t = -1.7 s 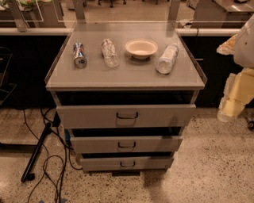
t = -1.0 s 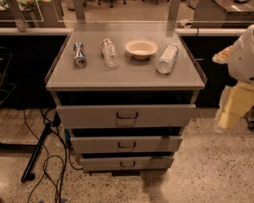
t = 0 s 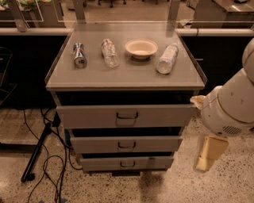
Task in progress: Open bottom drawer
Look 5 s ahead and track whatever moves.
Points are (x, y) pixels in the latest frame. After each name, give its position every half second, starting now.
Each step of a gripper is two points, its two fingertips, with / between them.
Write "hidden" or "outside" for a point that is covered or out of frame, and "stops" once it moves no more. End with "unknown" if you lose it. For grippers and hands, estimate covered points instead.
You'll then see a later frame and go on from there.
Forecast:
robot gripper with yellow fingers: (191, 100)/(198, 171) (180, 111)/(187, 180) (167, 124)/(173, 189) (164, 128)/(168, 191) (159, 133)/(162, 194) (154, 140)/(155, 198) (148, 147)/(148, 201) (148, 148)/(146, 199) (149, 150)/(147, 199) (149, 152)/(146, 199) (149, 155)/(144, 199)

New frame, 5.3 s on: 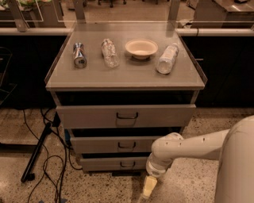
robot gripper with yellow fingers: (149, 156)/(144, 198) (149, 158)/(144, 196) (150, 160)/(145, 195) (150, 160)/(144, 193) (151, 157)/(144, 188) (152, 155)/(143, 184) (151, 153)/(142, 182) (150, 154)/(142, 182) (150, 155)/(143, 184) (150, 157)/(144, 186) (156, 162)/(152, 194)

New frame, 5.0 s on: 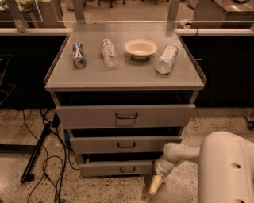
gray drawer with black handle: (127, 165) (127, 166) (127, 166) (127, 166) (127, 166) (127, 166) (127, 166) (127, 168) (128, 172) stops
robot gripper with yellow fingers: (156, 162)/(152, 194) (159, 166)/(156, 200) (157, 164)/(153, 198) (155, 161)/(150, 192) (154, 159)/(149, 190) (153, 160)/(148, 190) (152, 163)/(148, 193) (155, 166)/(152, 197) (158, 172)/(158, 201) (158, 171)/(158, 201) (158, 167)/(156, 199)

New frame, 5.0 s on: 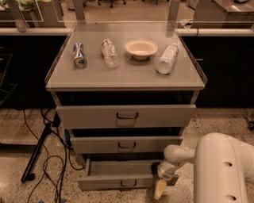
gray drawer with black handle: (128, 172) (128, 173) (128, 173) (128, 175) (128, 177) (128, 179) (128, 179) (128, 179) (128, 179) (128, 180) (129, 182)
robot gripper with yellow fingers: (158, 167)/(156, 199) (158, 171)/(156, 201) (158, 175)/(158, 201) (161, 177)/(162, 201) (167, 184)/(171, 201) (172, 186)/(175, 201) (172, 180)/(175, 201) (169, 179)/(172, 201) (162, 178)/(166, 201) (161, 184)/(167, 201) (163, 188)/(170, 201)

